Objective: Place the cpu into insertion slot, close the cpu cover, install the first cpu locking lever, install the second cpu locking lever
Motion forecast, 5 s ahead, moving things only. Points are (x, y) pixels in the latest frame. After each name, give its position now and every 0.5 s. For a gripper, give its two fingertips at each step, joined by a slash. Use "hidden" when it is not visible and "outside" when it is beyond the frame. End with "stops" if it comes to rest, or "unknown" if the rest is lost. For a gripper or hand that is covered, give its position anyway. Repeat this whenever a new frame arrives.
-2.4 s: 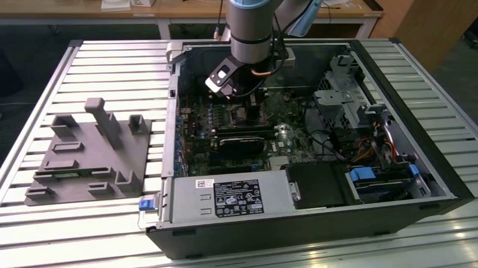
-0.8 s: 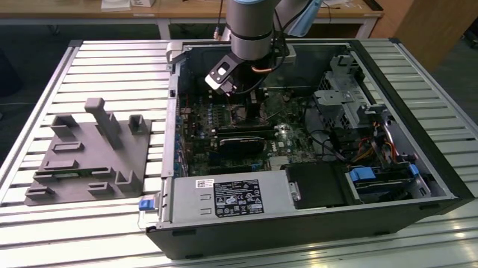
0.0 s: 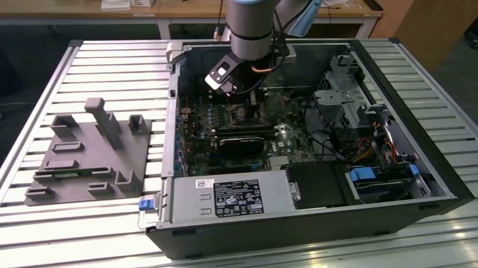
gripper: (250, 122)/(249, 113) (250, 119)/(249, 116) (250, 118)/(250, 118) (249, 118)/(249, 117) (249, 118)/(249, 118) (249, 118)/(249, 118) (250, 116)/(250, 116) (250, 113)/(250, 112) (251, 109)/(251, 109) (251, 106)/(251, 106) (251, 105)/(251, 105)

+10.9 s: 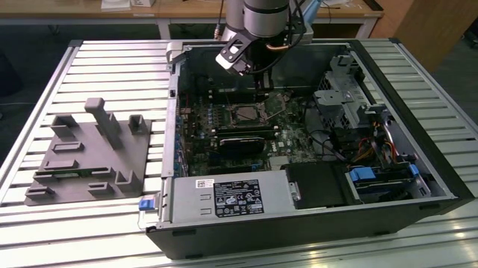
gripper: (260, 104)/(260, 103) (262, 104)/(262, 103) (265, 103)/(265, 103) (269, 103)/(269, 103) (272, 103)/(272, 103) (276, 103)/(275, 103) (279, 103)/(279, 102) (283, 102)/(283, 102) (287, 102)/(287, 102) (291, 102)/(291, 102) (291, 103)/(291, 103)

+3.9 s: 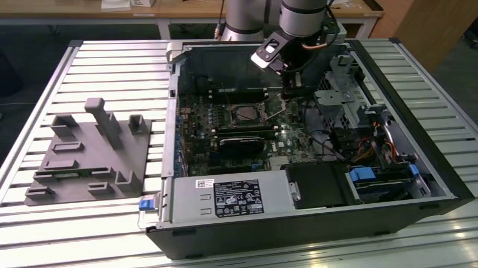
gripper: (286, 102)/(286, 102) (290, 102)/(290, 102) (291, 103)/(291, 102) (291, 105)/(291, 105) (290, 107)/(290, 107) (290, 107)/(290, 107) (289, 107)/(289, 107) (284, 108)/(284, 108) (281, 108)/(281, 108) (281, 108)/(281, 108) (277, 108)/(277, 108)

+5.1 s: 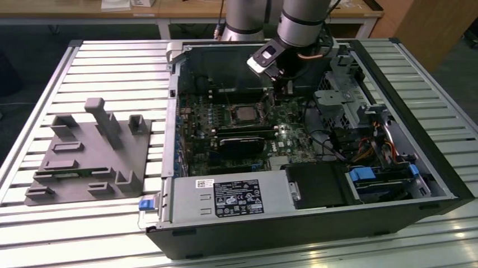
metal cpu cover: (267, 103) (265, 102) (261, 103) (249, 111) stops
gripper: (276, 108)/(276, 108) (270, 109)/(270, 108) (266, 109)/(266, 109) (265, 109)/(265, 109) (261, 110)/(261, 109) (257, 111)/(257, 111) (253, 113)/(253, 113) (251, 115)/(251, 115) stops

